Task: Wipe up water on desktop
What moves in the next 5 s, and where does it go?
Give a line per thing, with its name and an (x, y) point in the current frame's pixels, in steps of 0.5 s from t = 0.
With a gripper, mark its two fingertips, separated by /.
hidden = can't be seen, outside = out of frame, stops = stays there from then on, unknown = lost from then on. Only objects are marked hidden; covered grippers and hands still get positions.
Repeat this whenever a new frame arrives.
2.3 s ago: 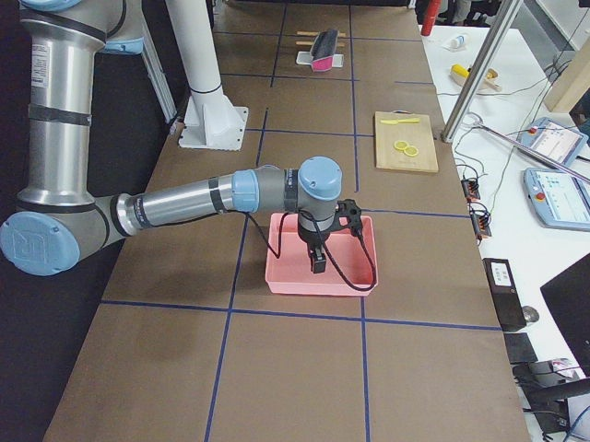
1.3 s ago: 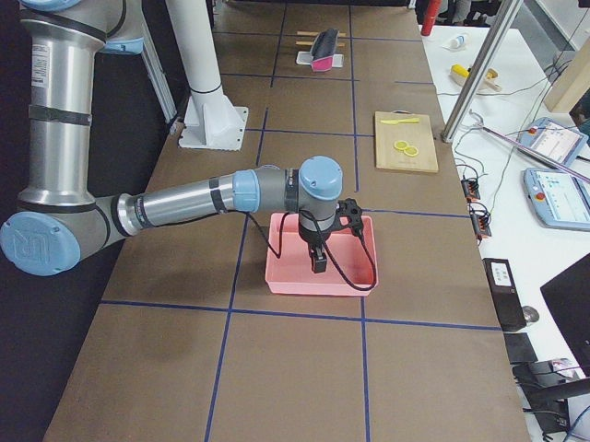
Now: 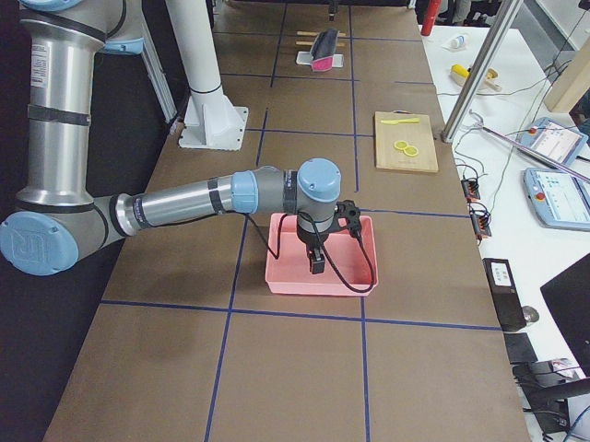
grey and pink cloth: (324, 50) (324, 50) (324, 50) (324, 50) (324, 50) (324, 50) (326, 49) (327, 51) (328, 69) (329, 86) (329, 102)
robot's left gripper: (335, 15)/(331, 23) (334, 25)/(332, 32) (336, 29)/(333, 36) (334, 32)/(332, 40) (332, 35)/(330, 40) (331, 36)/(330, 37) (330, 35)/(330, 36) (334, 38)/(334, 38) (328, 61)/(329, 62) (329, 78)/(329, 78) (331, 89)/(332, 89)
robot's right gripper: (307, 239)/(314, 269) (307, 238)/(314, 268) (307, 238)/(315, 268) (307, 238)/(315, 268) (307, 237)/(314, 267) (307, 236)/(314, 266) (307, 235)/(314, 265) (306, 216)/(315, 244) (313, 184)/(323, 210) (319, 142)/(326, 167) (308, 110)/(316, 132)

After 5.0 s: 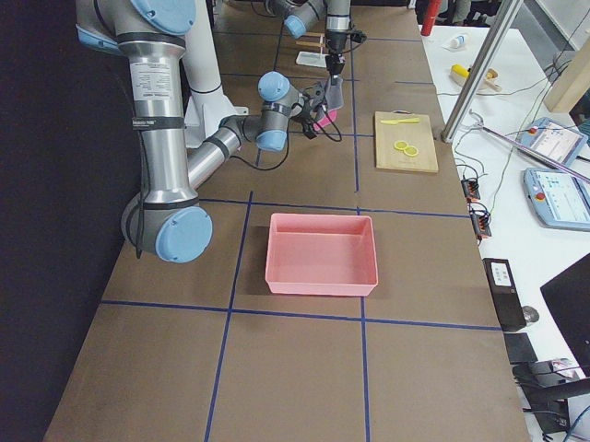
grey and pink cloth: (329, 102) (324, 105) (319, 107) (312, 110) (304, 114) (302, 115) (302, 120) (303, 136) (304, 150) (301, 149) (298, 147)
robot's left gripper: (331, 89)/(332, 89) (327, 91)/(328, 92) (323, 92)/(324, 92) (314, 96)/(315, 97) (307, 98)/(308, 99) (307, 98)/(308, 99) (308, 92)/(316, 96) (326, 73)/(335, 76) (335, 62)/(343, 66) (335, 48)/(341, 52) (345, 28)/(348, 34)
robot's right gripper: (309, 112)/(316, 134) (299, 96)/(306, 115) (298, 95)/(305, 113) (300, 100)/(308, 117) (299, 102)/(307, 117) (304, 109)/(306, 113) (305, 112)/(305, 113) (302, 129)/(303, 130) (309, 151)/(309, 151) (300, 166)/(300, 167) (296, 161)/(295, 162)

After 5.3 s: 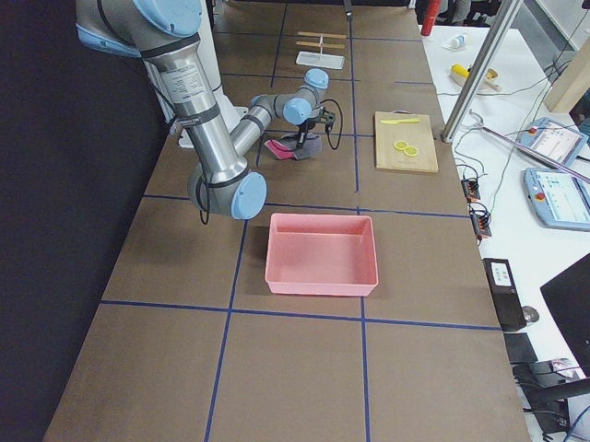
grey and pink cloth: (296, 146) (298, 146) (298, 147) (298, 150) (297, 153) (302, 155) (308, 158) (308, 174) (309, 194) (313, 213) (307, 247)
robot's left gripper: (348, 17)/(350, 25) (350, 11)/(350, 19) (352, 2)/(349, 12) outside/(350, 7) outside/(350, 7) outside/(350, 7) outside/(350, 7) outside/(350, 6) outside/(350, 6) outside/(349, 4) outside/(348, 2)
robot's right gripper: (299, 148)/(299, 149) (301, 134)/(300, 134) (302, 160)/(302, 160) (299, 183)/(299, 184) (300, 152)/(300, 153) (308, 130)/(308, 131) (312, 151)/(312, 151) (309, 179)/(309, 180) (317, 179)/(317, 180) (319, 209)/(319, 210) (312, 249)/(312, 250)

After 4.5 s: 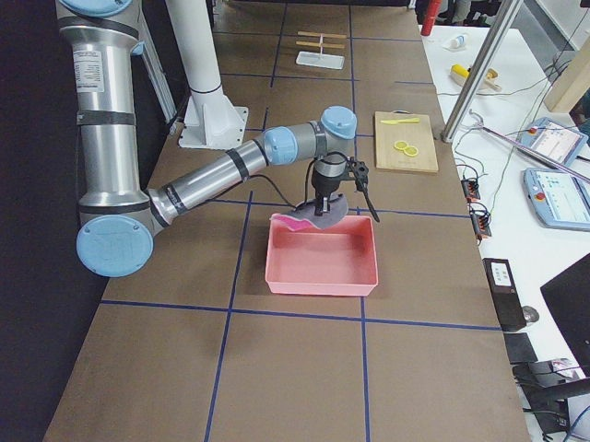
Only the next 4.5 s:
grey and pink cloth: (313, 215) (306, 249) (305, 257) (305, 260) stops
robot's left gripper: outside/(349, 4) outside/(348, 2) outside/(347, 1) outside/(346, 1) outside outside outside outside stops
robot's right gripper: (318, 213)/(318, 215) (312, 250)/(312, 252) (311, 243)/(313, 250) (319, 224)/(323, 248) (327, 229)/(330, 259) (318, 244)/(319, 277) (314, 246)/(313, 280) (316, 243)/(316, 276) (315, 241)/(316, 274) (306, 249)/(306, 281)

